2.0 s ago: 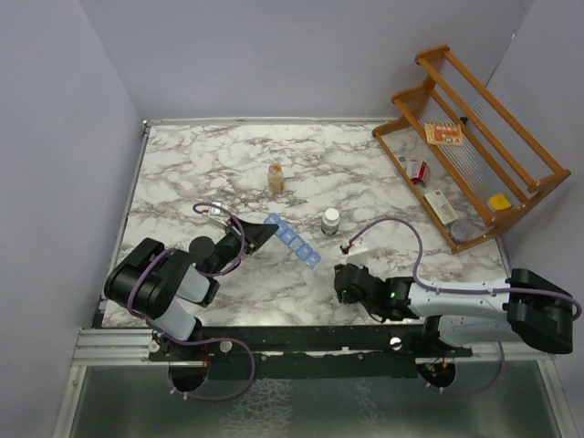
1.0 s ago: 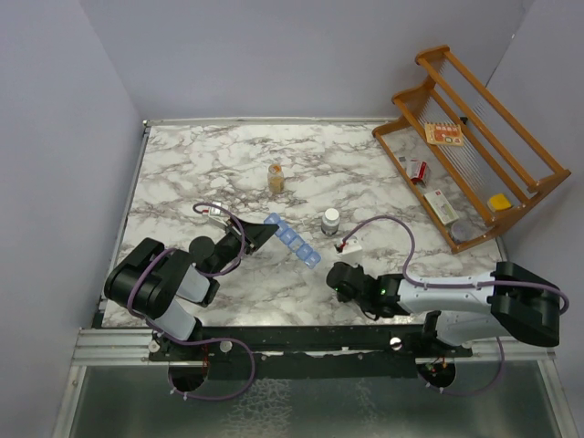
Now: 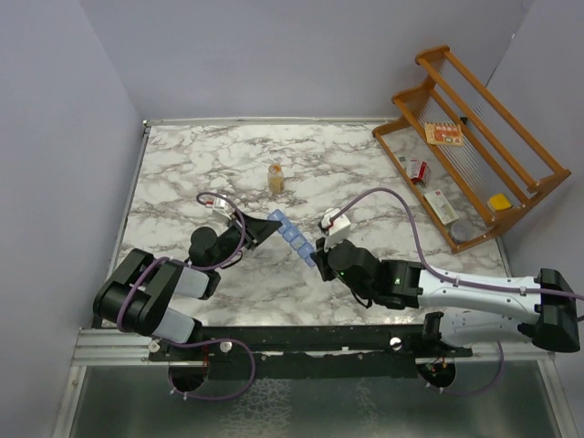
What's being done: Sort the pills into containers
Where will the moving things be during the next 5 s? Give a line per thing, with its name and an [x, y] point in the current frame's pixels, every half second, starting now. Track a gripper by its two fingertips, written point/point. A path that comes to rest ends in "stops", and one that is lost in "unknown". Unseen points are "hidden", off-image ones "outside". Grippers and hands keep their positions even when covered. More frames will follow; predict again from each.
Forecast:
robot's right gripper: [312, 252]/[314, 251] [299, 246]/[300, 245] [296, 244]/[297, 243] [293, 246]/[300, 241] [291, 240]/[299, 234] [316, 212]/[324, 208] [327, 227]/[344, 223] [314, 231]/[330, 226] [308, 238]/[322, 233] [303, 245]/[314, 240] [300, 247]/[309, 243]

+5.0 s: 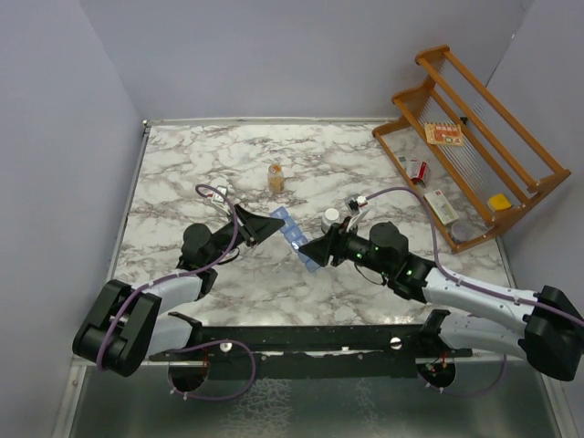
robot's right gripper: [300, 247]/[309, 243] [298, 248]/[305, 244] [295, 247]/[302, 242] [292, 248]/[299, 243] [289, 247]/[295, 242] [288, 246]/[292, 244] [288, 246]/[295, 241] [290, 247]/[296, 241] [293, 252]/[300, 245] [293, 254]/[299, 249] [293, 256]/[297, 252]

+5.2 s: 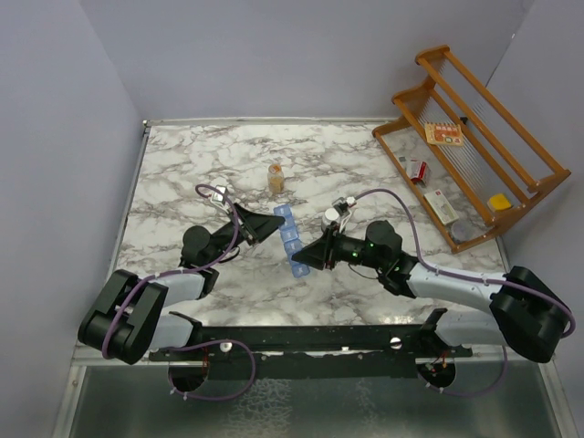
blue pill organizer: [292, 241] [292, 241] [290, 245] [289, 246] [287, 248] [286, 249] [286, 249] [286, 250] [286, 252] [285, 255] [277, 237]
robot's left gripper: [284, 219]/[284, 217] [284, 219]/[284, 217] [282, 224]/[283, 222] [278, 227]/[280, 225] [276, 228]/[277, 226] [276, 231]/[277, 228] [276, 232]/[278, 229] [275, 232]/[277, 229] [267, 235]/[276, 224] [229, 225]/[245, 216] [215, 229]/[238, 220]
robot's right gripper: [293, 256]/[296, 254] [292, 256]/[298, 250] [296, 251]/[307, 242] [296, 248]/[313, 235] [278, 247]/[302, 230] [277, 254]/[301, 235] [278, 257]/[298, 241] [283, 254]/[294, 245] [284, 257]/[295, 247] [283, 261]/[293, 252] [275, 241]/[285, 233]

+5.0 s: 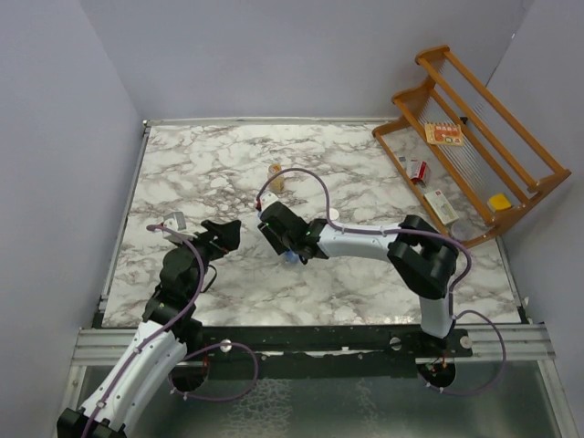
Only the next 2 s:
robot's left gripper: [214, 229]/[238, 220] [212, 230]/[236, 221] [211, 229]/[236, 221] [207, 219]/[235, 212] [206, 218]/[234, 210]
robot's right gripper: [275, 241]/[285, 233] [265, 245]/[278, 234] [263, 241]/[281, 225] [328, 168]/[362, 161] [370, 174]/[409, 175]

